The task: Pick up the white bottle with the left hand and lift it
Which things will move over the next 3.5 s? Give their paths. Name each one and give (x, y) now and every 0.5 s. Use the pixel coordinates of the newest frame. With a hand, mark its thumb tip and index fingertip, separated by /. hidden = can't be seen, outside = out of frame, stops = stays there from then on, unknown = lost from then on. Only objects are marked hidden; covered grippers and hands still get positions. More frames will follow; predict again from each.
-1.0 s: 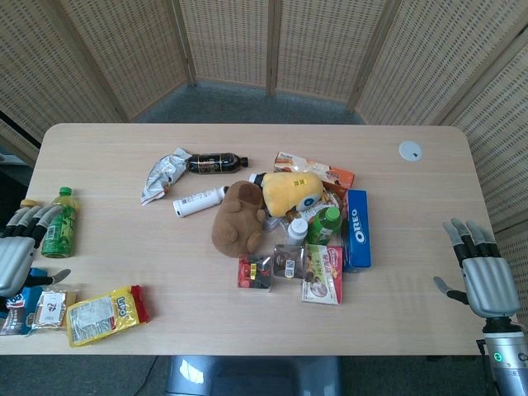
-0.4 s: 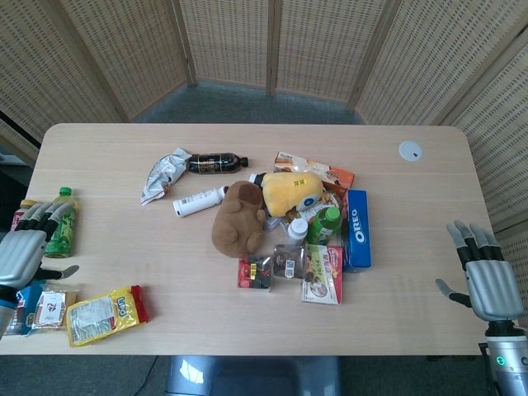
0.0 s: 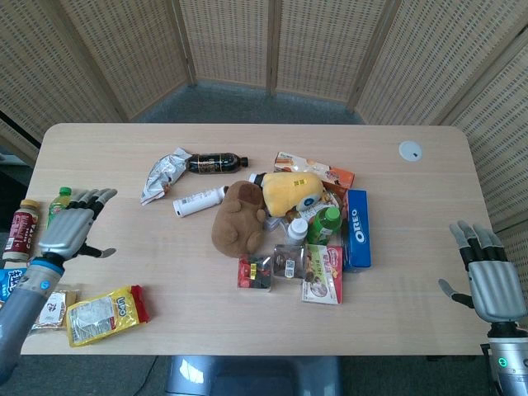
white bottle: (199, 202) (199, 202) (199, 202) (199, 202) (205, 209) (203, 210) (188, 197) (173, 186)
left robot hand: (115, 250)/(116, 191) (160, 233)/(165, 179) (193, 226)/(198, 177) (205, 225)/(210, 179) (202, 225)/(212, 189) (200, 221)/(209, 191) (183, 211)/(194, 177) (166, 203)/(181, 163)
right robot hand: (440, 280)/(452, 224) (456, 285)/(471, 229) (469, 287)/(487, 231) (477, 290)/(497, 234) (479, 290)/(501, 235) (475, 289)/(497, 233) (465, 287)/(485, 231) (456, 287)/(474, 231)

